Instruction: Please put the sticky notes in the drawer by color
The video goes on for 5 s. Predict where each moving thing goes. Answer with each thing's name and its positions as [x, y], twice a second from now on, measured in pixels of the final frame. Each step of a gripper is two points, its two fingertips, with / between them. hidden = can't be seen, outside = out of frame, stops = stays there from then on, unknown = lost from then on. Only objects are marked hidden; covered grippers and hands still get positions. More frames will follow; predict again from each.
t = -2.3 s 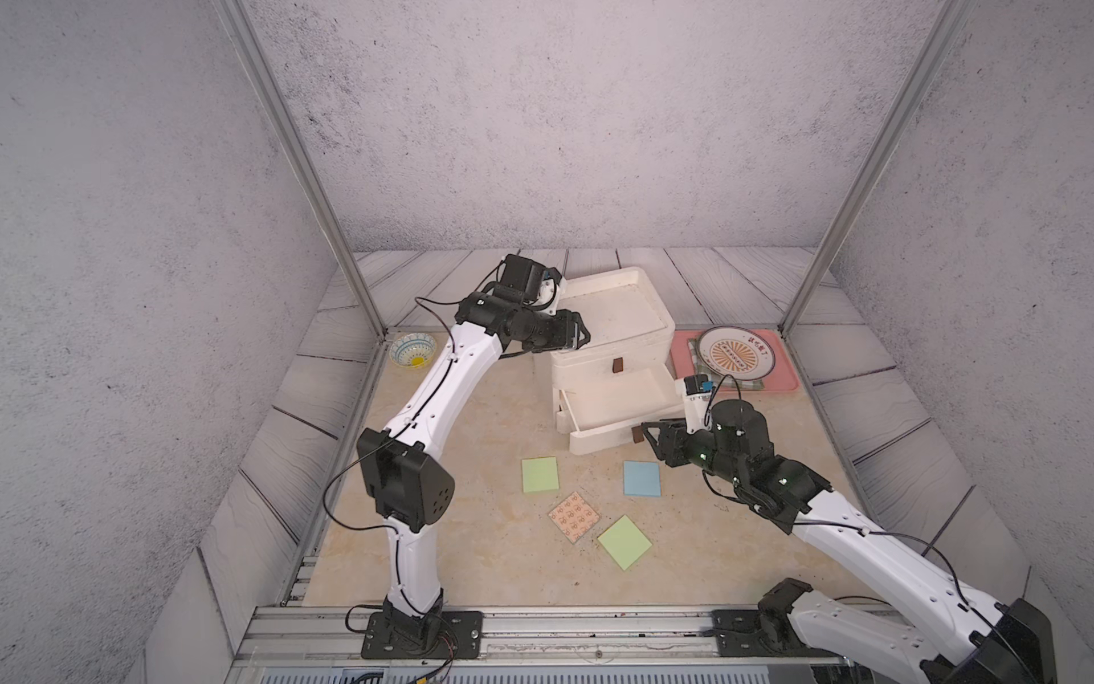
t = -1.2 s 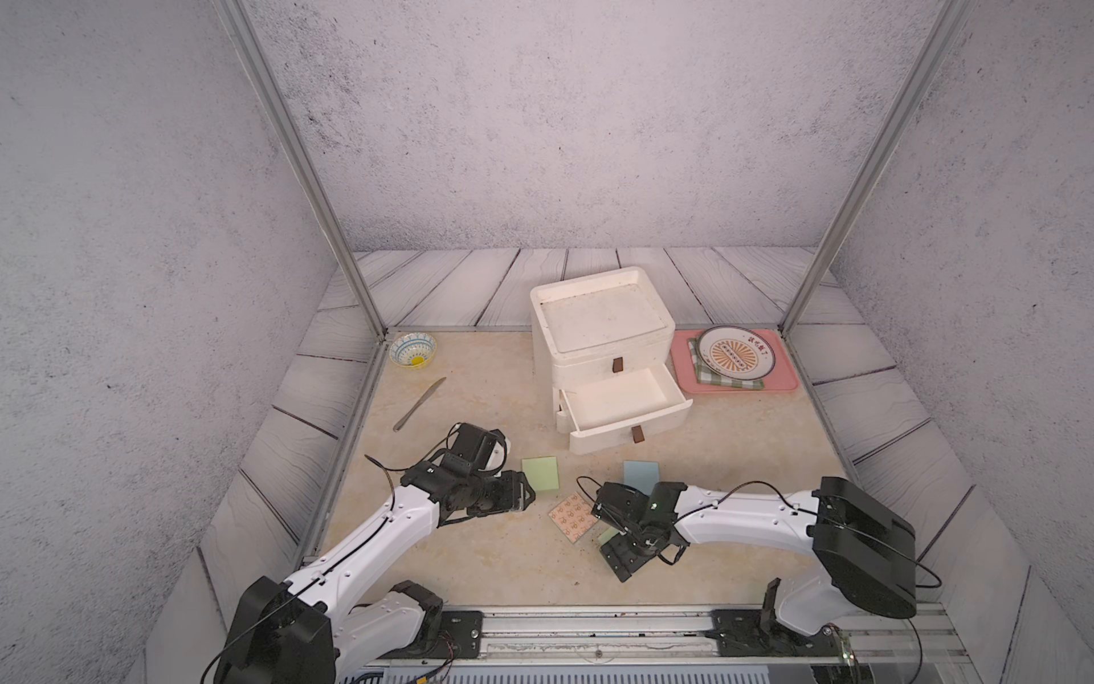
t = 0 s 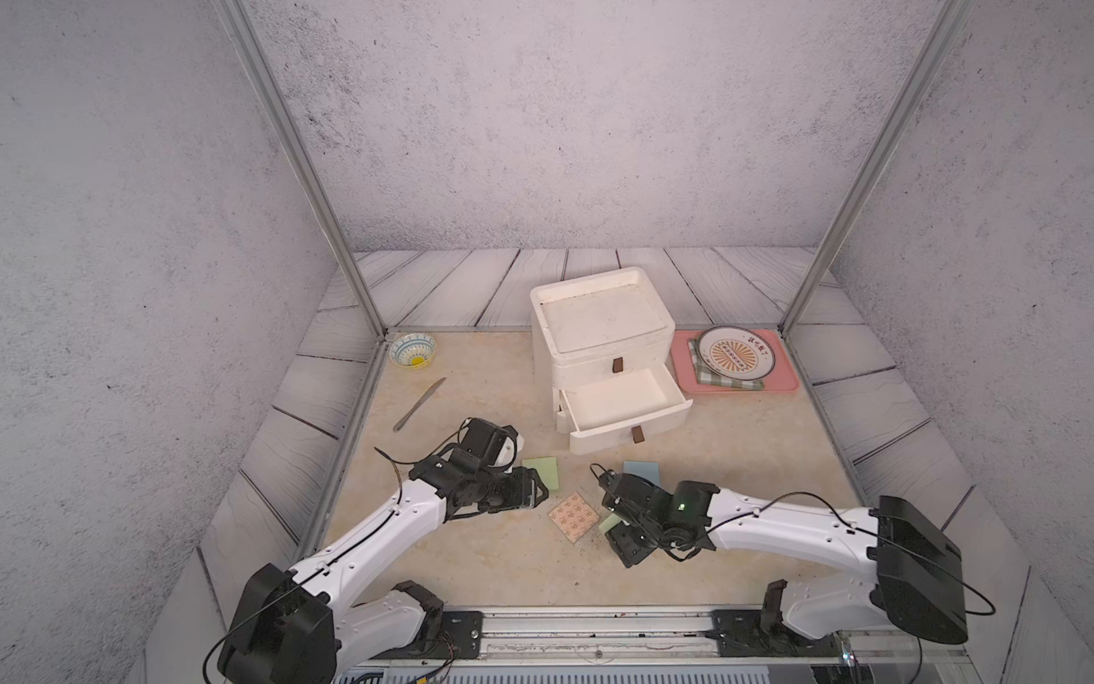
green sticky note pad: [622, 532] [615, 506] [611, 504] [609, 503] [611, 485] [619, 442] [636, 400] [620, 401] [603, 402] stops
robot's left gripper: [522, 498]/[547, 494] [564, 492]/[585, 483] [586, 495]/[601, 486] [595, 493]/[603, 488] [600, 489]/[602, 487] [588, 383]/[590, 382] [625, 386]/[628, 385] [606, 383]/[629, 384] [513, 395]/[543, 392] [491, 470]/[521, 462] [518, 468]/[555, 470]
robot's right gripper: [614, 546]/[639, 526] [606, 523]/[632, 503] [597, 521]/[623, 502] [598, 520]/[624, 500] [600, 516]/[633, 493] [675, 466]/[721, 456] [687, 486]/[734, 478] [688, 491]/[734, 483] [595, 513]/[636, 497] [566, 499]/[607, 483] [615, 496]/[660, 486]

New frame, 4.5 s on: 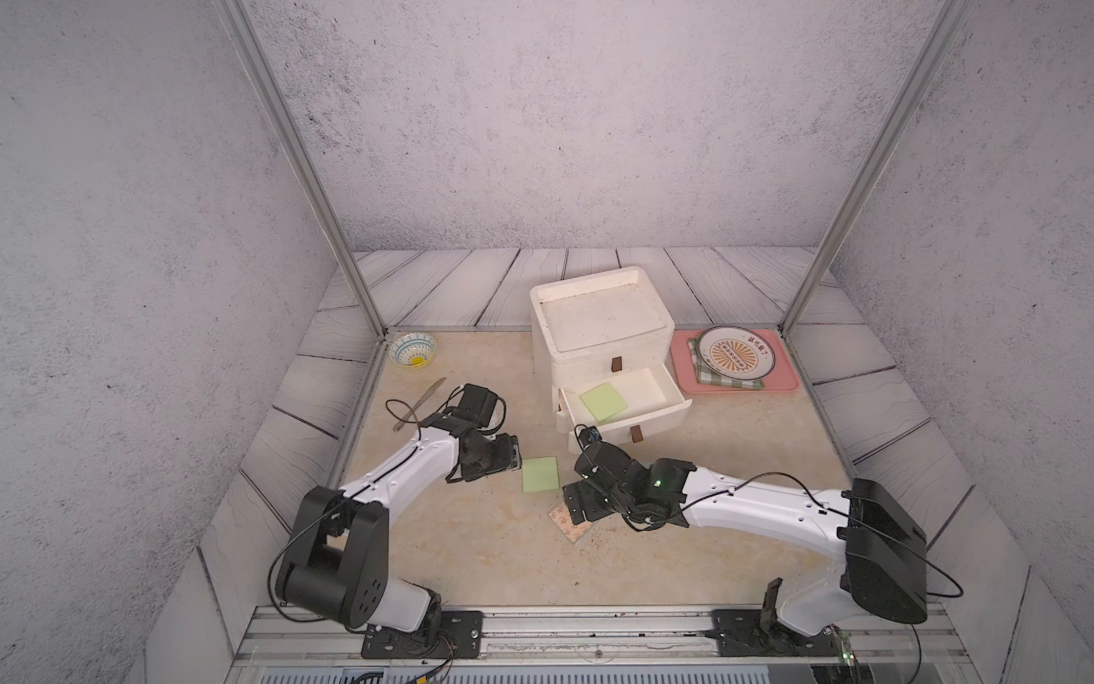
green sticky note pad: [540, 474] [540, 474] [540, 476] [533, 475] [548, 459] [582, 434] [616, 408] [634, 400] stops
robot's left gripper: [491, 470]/[521, 462] [518, 468]/[555, 470] [520, 479]/[561, 481] [516, 478]/[550, 479] [511, 450]/[547, 450] [566, 363]/[604, 369] [604, 388]/[638, 400] [598, 388]/[639, 403] [570, 311]/[619, 322] [590, 319]/[621, 323] [591, 323]/[609, 324]
robot's right gripper: [566, 499]/[607, 483] [615, 496]/[660, 486] [625, 495]/[670, 486] [627, 493]/[671, 484] [622, 497]/[666, 486] [625, 495]/[669, 485] [661, 496]/[706, 492] [660, 498]/[706, 494] [650, 473]/[694, 475] [643, 455]/[661, 455] [642, 445]/[643, 445]

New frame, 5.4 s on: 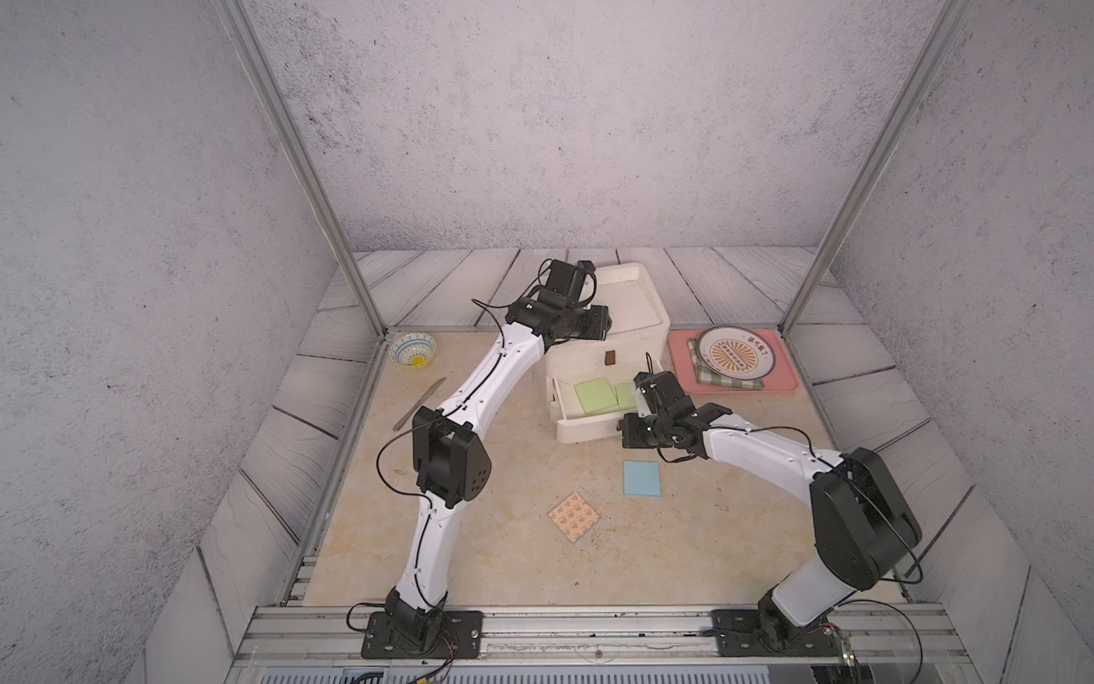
green sticky note pad: [597, 395] [587, 375] hidden hidden hidden hidden hidden hidden hidden hidden hidden
green sticky note pad: [631, 397] [618, 372] hidden hidden hidden hidden hidden hidden hidden hidden hidden
white drawer with brown handle: [610, 400] [599, 377] [592, 358] [591, 351] [591, 351] [591, 350] [591, 348] [592, 348] [597, 355] [599, 360] [602, 364]
white drawer with brown handle: hidden hidden [591, 378] [593, 381] [593, 381] [593, 381] [593, 382] [598, 391] [612, 415] [615, 419] [617, 424]
robot's left gripper: [591, 324]/[611, 326] [585, 323]/[606, 324] [585, 323]/[606, 324] [579, 324]/[603, 326] [569, 330]/[602, 331] [569, 315]/[599, 315] [573, 311]/[602, 311] [572, 310]/[601, 310] [576, 311]/[604, 311] [579, 316]/[607, 316] [560, 345]/[593, 346]
robot's right gripper: [625, 432]/[625, 432] [613, 404]/[614, 404] [603, 371]/[604, 371] [599, 366]/[603, 366] [594, 402]/[612, 401] [587, 402]/[604, 400] [589, 398]/[601, 397] [601, 408]/[603, 407] [623, 439]/[624, 439] [626, 451]/[629, 451] [631, 444]/[656, 441]

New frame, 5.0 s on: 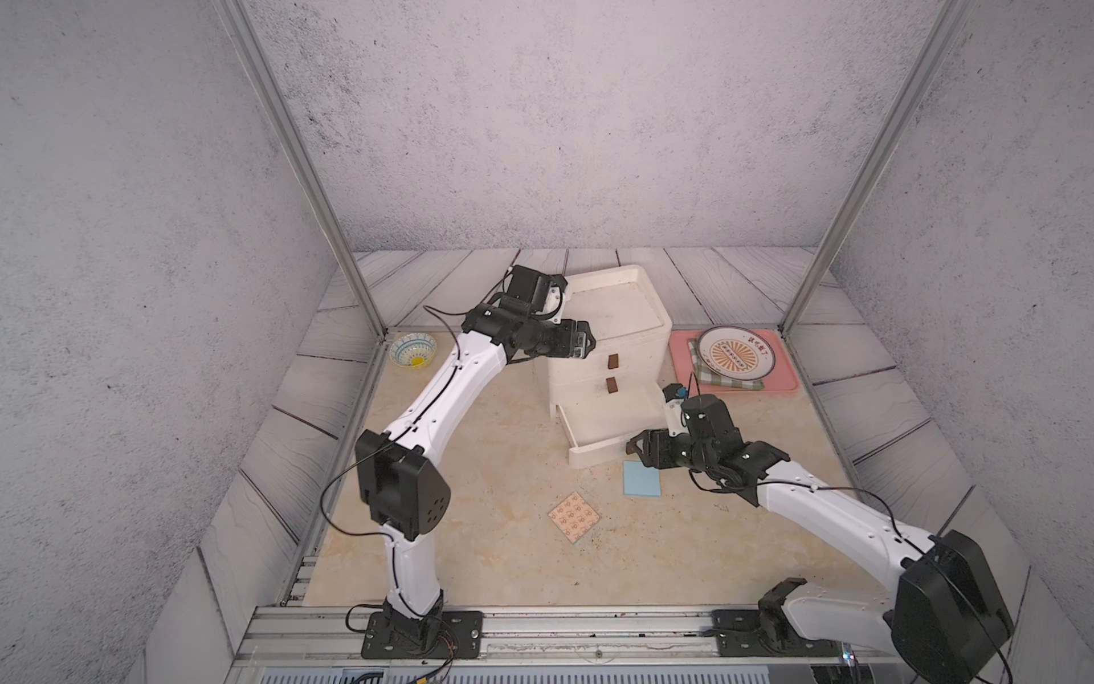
blue-backed patterned sticky note pad: [641, 479] [642, 479] [644, 481] [644, 481] [641, 475] [630, 445] [620, 415] [607, 395] hidden hidden [615, 414]
robot's left gripper: [560, 345]/[593, 346] [501, 468]/[536, 465] [510, 490]/[543, 487] [515, 494]/[549, 491] [520, 491]/[553, 489] [520, 493]/[554, 491] [526, 487]/[559, 485] [526, 489]/[560, 487] [526, 489]/[560, 487] [526, 490]/[559, 488] [533, 507]/[567, 508]
robot's right gripper: [631, 444]/[656, 441] [637, 480]/[674, 478] [623, 482]/[661, 475] [623, 482]/[661, 476] [624, 481]/[659, 479] [639, 489]/[668, 488] [627, 428]/[659, 425] [595, 406]/[625, 400] [590, 405]/[624, 398] [598, 417]/[633, 410] [616, 488]/[650, 481]

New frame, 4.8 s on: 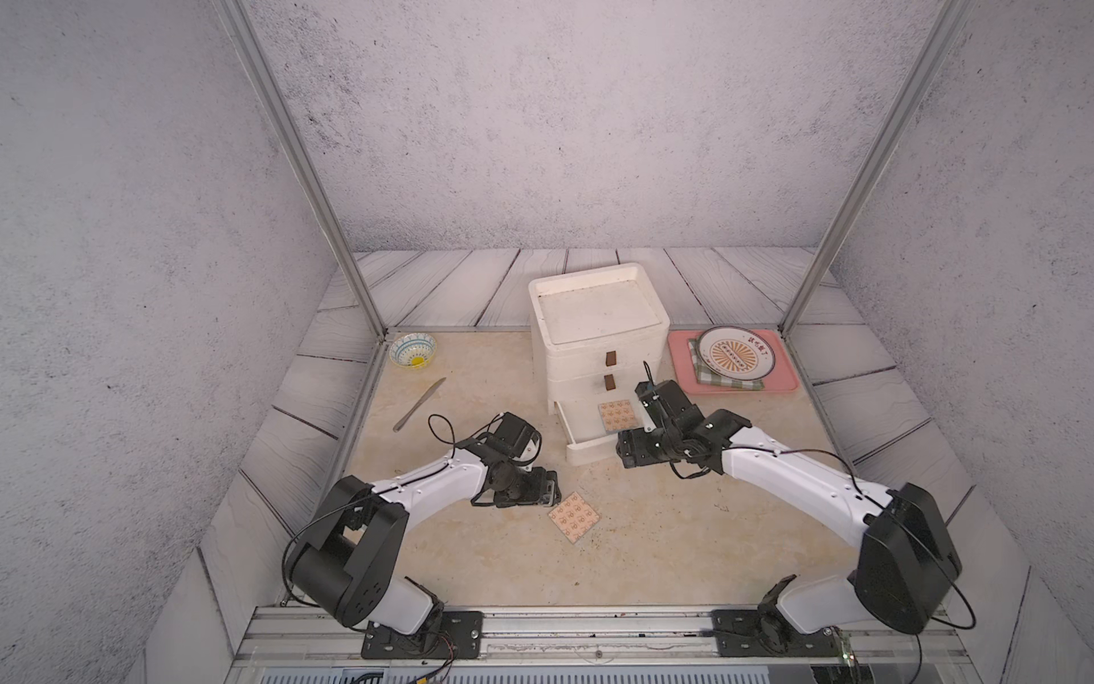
orange patterned sticky note pad: [574, 516] [574, 516] hidden hidden hidden [588, 496] [588, 492] [588, 488] [599, 439] [613, 415] [608, 412]
robot's left gripper: [527, 500]/[560, 499] [545, 509]/[578, 510] [495, 489]/[530, 483] [492, 500]/[527, 493] [497, 501]/[532, 494] [549, 500]/[574, 491] [566, 494]/[581, 487] [575, 491]/[576, 490] [583, 448]/[586, 447] [602, 412]/[606, 410] [603, 404]/[607, 403]
robot's right gripper: [617, 451]/[653, 445] [606, 516]/[640, 511] [567, 527]/[600, 506] [560, 537]/[590, 510] [566, 533]/[592, 511] [572, 513]/[600, 490] [576, 513]/[603, 490] [574, 510]/[601, 489] [611, 480]/[649, 464] [667, 482]/[710, 478] [673, 492]/[715, 487]

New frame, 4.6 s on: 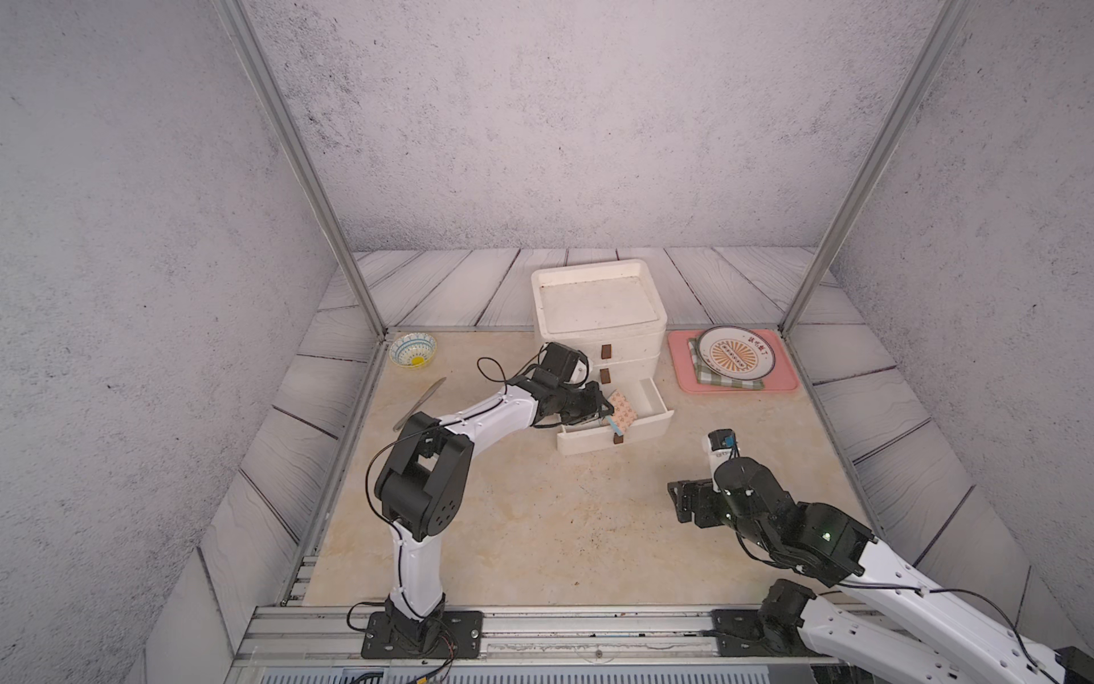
orange patterned sticky note pad: [615, 412] [606, 411] [597, 411] [591, 410] [591, 410] [591, 410] [587, 396] hidden hidden hidden hidden
white drawer with brown handle: [610, 414] [610, 414] [610, 414] [610, 414] [610, 414] [610, 414] [603, 398] [598, 381] stops
robot's left gripper: [608, 410]/[612, 409] [603, 402]/[607, 401] [582, 404]/[610, 398] [560, 258]/[598, 257] [586, 299]/[603, 298] [586, 307]/[603, 306] [586, 310]/[604, 309] [583, 316]/[601, 315] [578, 319]/[597, 318] [575, 322]/[595, 321] [511, 321]/[536, 317]
robot's right gripper: [670, 486]/[713, 481] [671, 493]/[714, 488] [663, 495]/[705, 489] [641, 492]/[681, 486] [646, 472]/[667, 470] [638, 459]/[639, 459] [610, 423]/[611, 423] [597, 400]/[598, 400] [599, 393]/[600, 394] [612, 400]/[615, 400] [678, 350]/[686, 355]

